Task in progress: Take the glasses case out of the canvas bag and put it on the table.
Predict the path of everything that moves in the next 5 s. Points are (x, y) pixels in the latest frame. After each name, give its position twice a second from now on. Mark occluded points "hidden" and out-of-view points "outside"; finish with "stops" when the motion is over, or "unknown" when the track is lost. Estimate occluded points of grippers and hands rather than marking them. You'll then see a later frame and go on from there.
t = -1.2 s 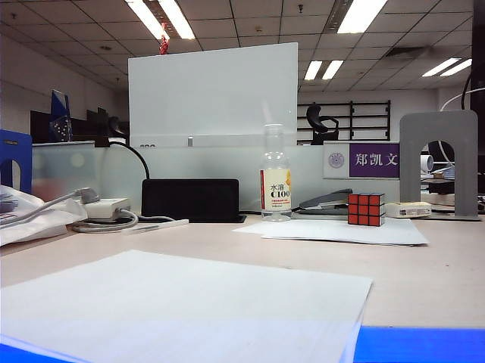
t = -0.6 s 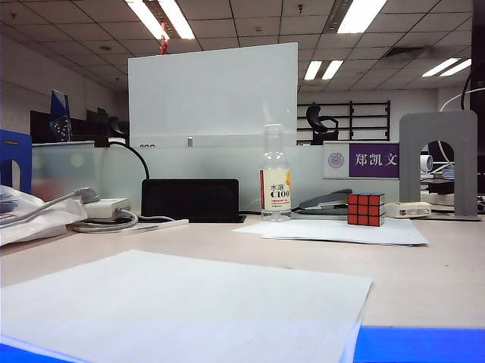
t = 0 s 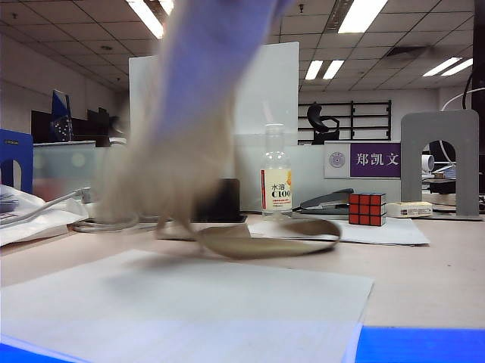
beige canvas bag: (191, 110) (250, 115) (287, 85) (333, 82) (340, 145) (375, 239) stops
blue cartoon glasses case: hidden hidden (211, 217) (240, 253) (226, 264) stops

